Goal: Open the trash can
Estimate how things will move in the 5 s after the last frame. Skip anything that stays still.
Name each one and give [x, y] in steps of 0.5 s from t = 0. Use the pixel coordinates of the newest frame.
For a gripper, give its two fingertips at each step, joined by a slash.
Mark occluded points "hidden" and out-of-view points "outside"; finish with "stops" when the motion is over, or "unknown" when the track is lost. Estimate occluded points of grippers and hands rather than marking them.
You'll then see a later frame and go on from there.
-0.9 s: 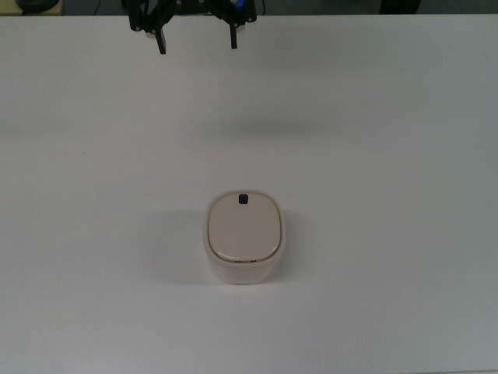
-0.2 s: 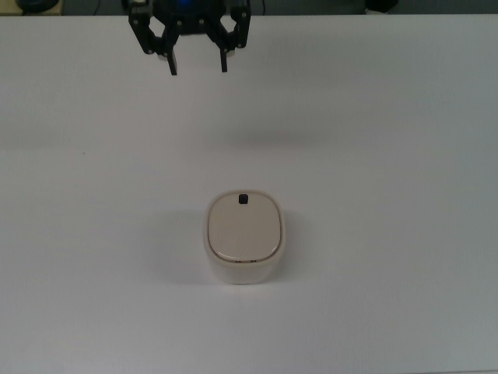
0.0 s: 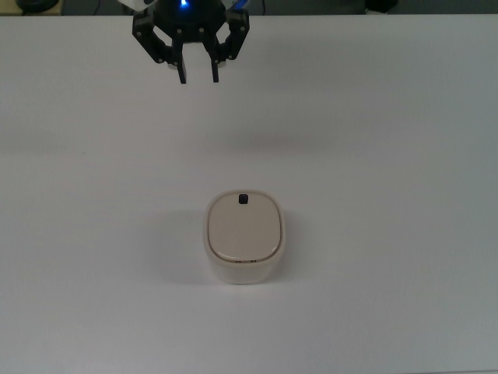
beige trash can lid: [244, 228] [244, 228] [244, 228] [244, 228] [244, 228] [244, 228] [245, 228] [246, 233] [247, 243] stops
gripper: [184, 79]/[216, 78] [200, 104]/[201, 104] [233, 155]/[234, 155] [239, 177]/[240, 177] [239, 194]/[240, 194] [239, 199]/[240, 199] [239, 199]/[240, 199] [212, 170]/[213, 170] [162, 83]/[195, 86] [126, 57]/[188, 60] [120, 51]/[183, 55]

